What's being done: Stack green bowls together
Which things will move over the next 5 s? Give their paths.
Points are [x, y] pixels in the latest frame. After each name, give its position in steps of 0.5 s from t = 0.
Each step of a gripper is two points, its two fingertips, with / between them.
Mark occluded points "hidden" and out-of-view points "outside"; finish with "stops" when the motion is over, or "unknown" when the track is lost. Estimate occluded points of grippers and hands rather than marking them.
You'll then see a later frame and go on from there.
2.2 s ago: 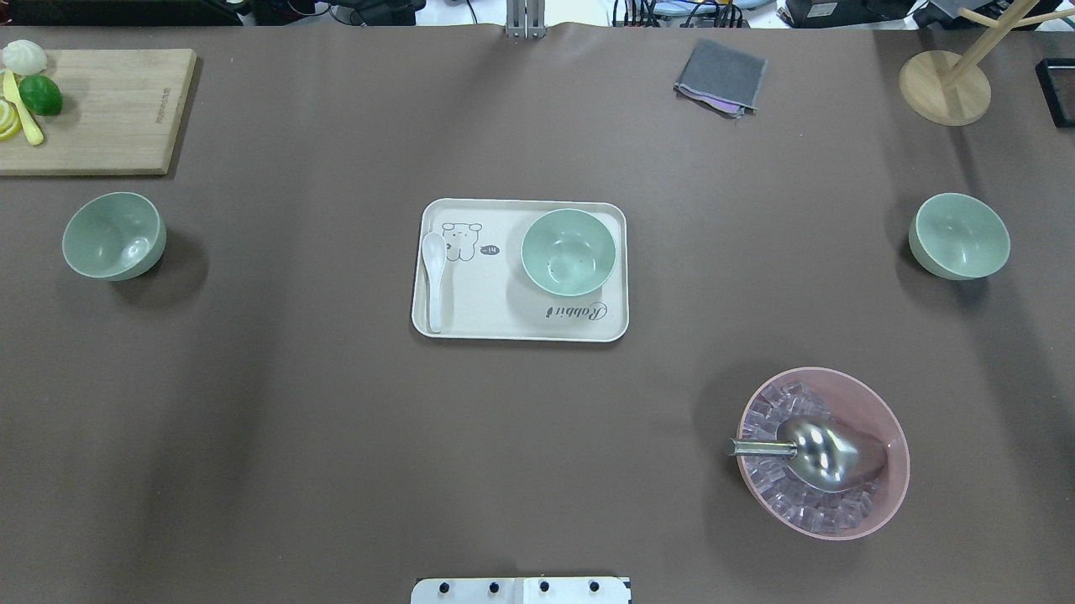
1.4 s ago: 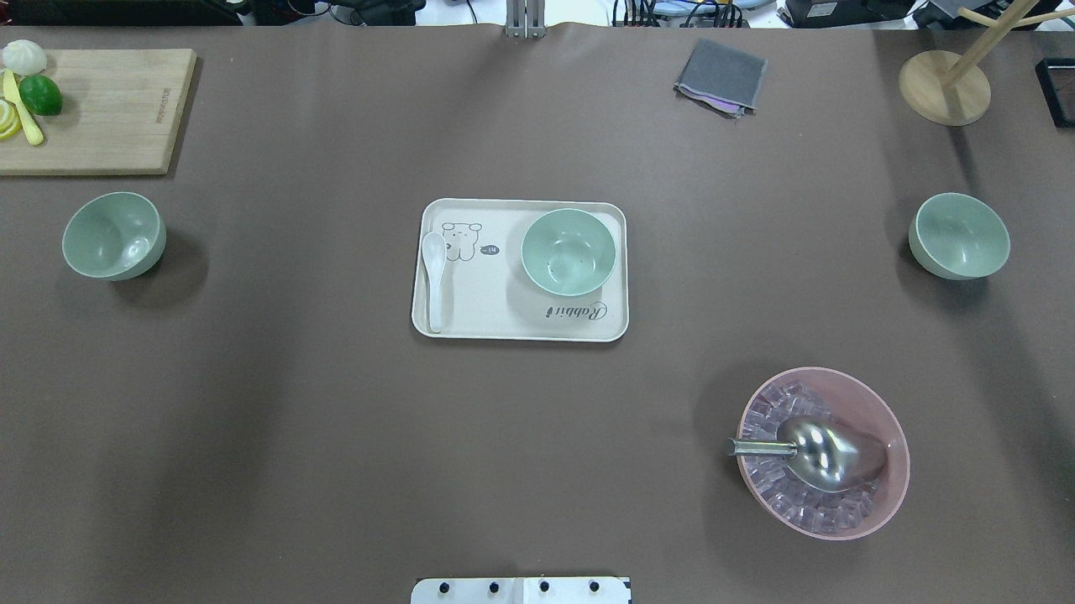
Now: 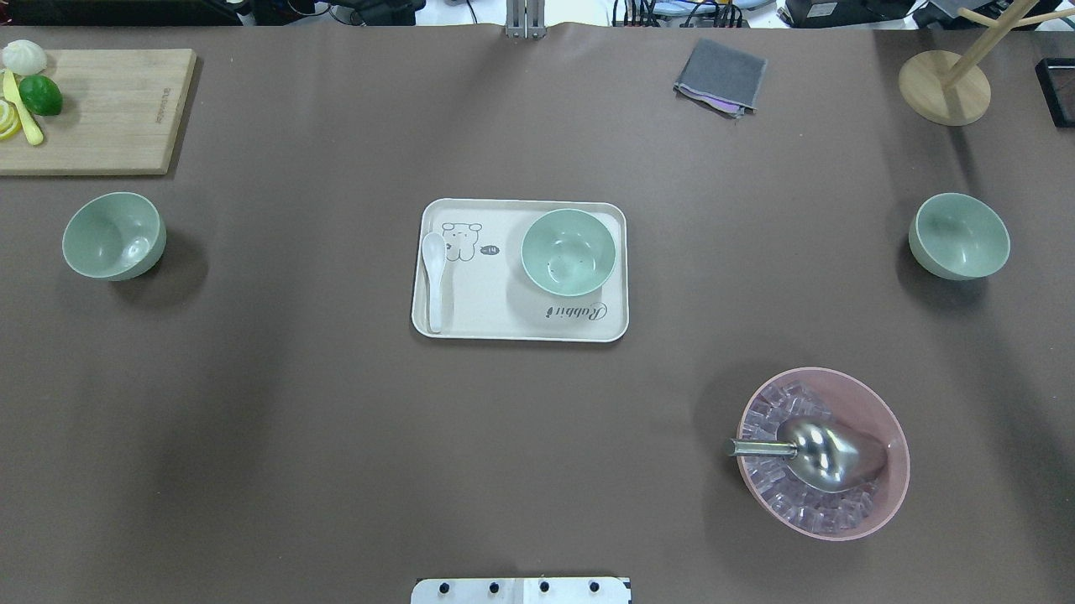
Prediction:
light green bowl: [114, 237] [114, 237] [114, 237] [114, 237] [114, 237] [114, 237] [114, 237] [126, 238] [140, 226] [188, 197] [299, 198]
robot's left gripper: outside outside outside/[21, 239] [17, 219]/[77, 216] [41, 223]/[99, 224] [41, 232]/[95, 235] [52, 234]/[92, 237] [81, 235]/[83, 236] [101, 225]/[103, 225] [135, 197]/[137, 197] [231, 194]/[233, 193]
robot's right gripper: outside outside [1047, 226]/outside stops

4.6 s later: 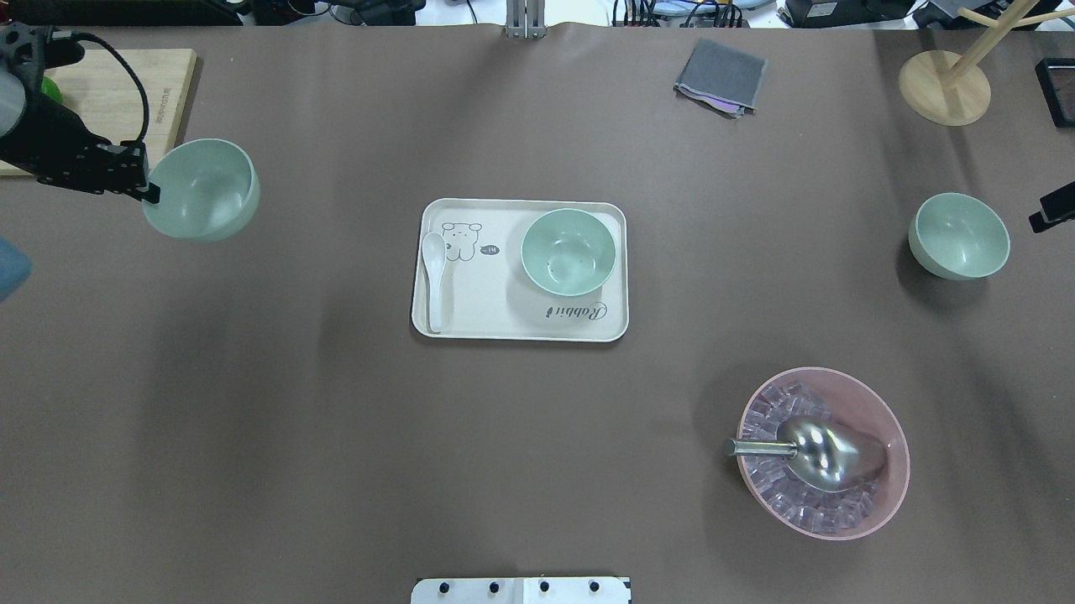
light green bowl: [202, 190] [331, 201] [450, 210] [535, 218] [567, 228] [575, 233] [572, 238] [571, 241] stops
robot's left gripper: [154, 196]/[156, 195] [267, 196]/[270, 196] [406, 226]/[408, 225] [481, 232]/[484, 231] [526, 243]/[528, 242] [526, 245]/[529, 244] [526, 249]/[529, 248] [523, 256]/[525, 255] stops

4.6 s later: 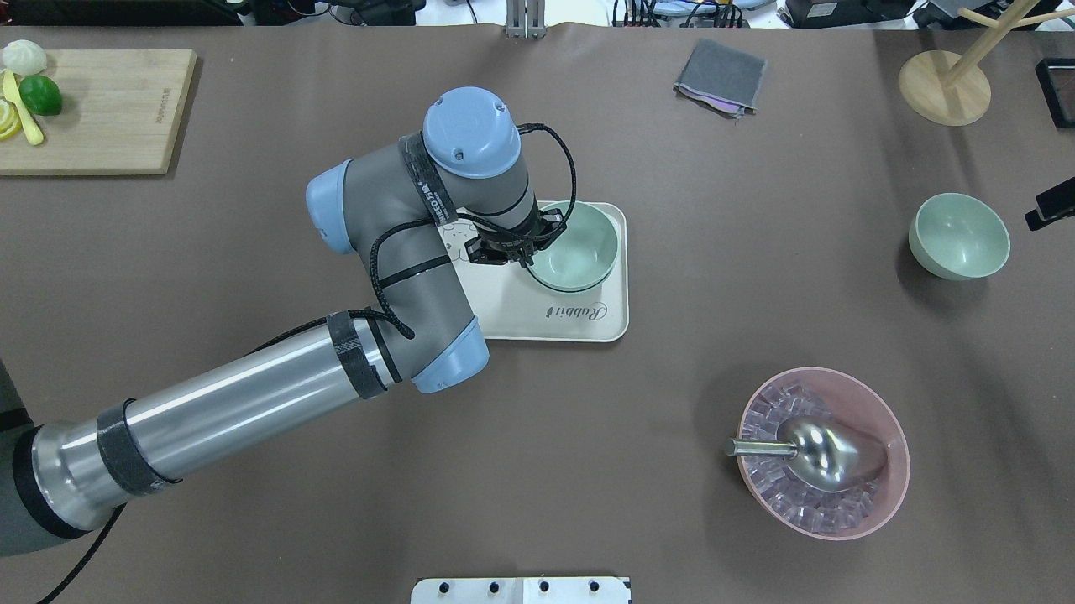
light green bowl: [959, 237] [959, 237] [959, 237] [959, 237] [959, 237] [959, 237] [959, 237] [959, 237] [959, 237] [957, 234] [922, 215]
robot's left gripper: [525, 259]/[527, 258] [525, 259]/[528, 258] [519, 261]/[529, 257] [506, 252]/[562, 231] [406, 247]/[471, 227] [211, 200]/[283, 198] outside/[28, 181] outside stops
robot's right gripper: [1038, 220]/outside [1038, 220]/outside [1038, 220]/outside [1037, 220]/outside [1047, 220]/outside [1044, 220]/outside [1025, 208]/outside [996, 220]/[1052, 217] [984, 230]/[1034, 229] [984, 232]/[1018, 232] [983, 222]/[986, 222]

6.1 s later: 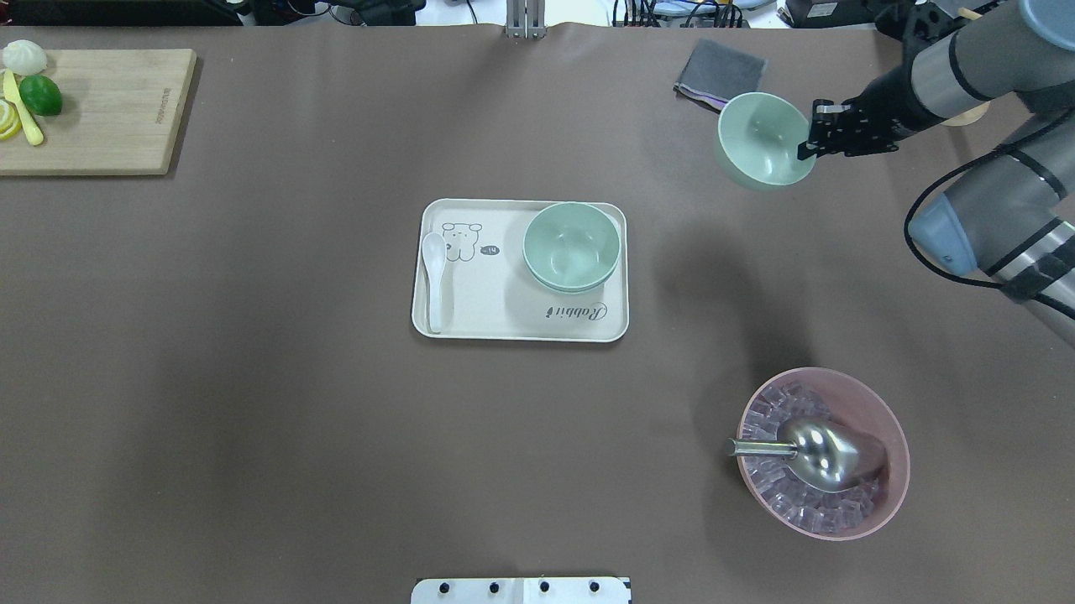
light green bowl: [766, 141] [681, 158] [605, 185] [576, 208] [571, 216] [571, 224] [571, 233] [571, 241] stops
robot's right gripper: [804, 151]/[807, 152] [711, 167]/[713, 168] [647, 200]/[650, 201] [623, 220]/[626, 221] [620, 226]/[623, 227] [615, 239]/[618, 240] [616, 248]/[619, 248] stops

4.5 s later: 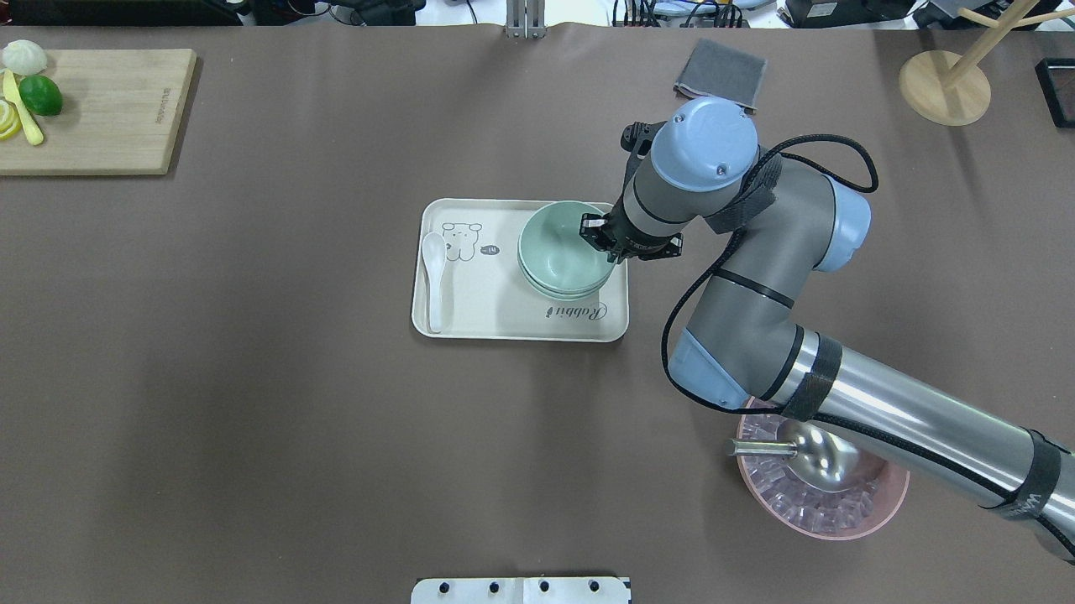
robot's right gripper: [615, 254]/[618, 254] [612, 254]/[615, 255] [609, 252]/[612, 253] [610, 249]/[613, 250] [610, 249]/[613, 250] [602, 243]/[623, 247] [586, 237]/[644, 246] [613, 229]/[676, 233] [709, 180]/[775, 174] [867, 140]/[934, 126] [1069, 148]/outside

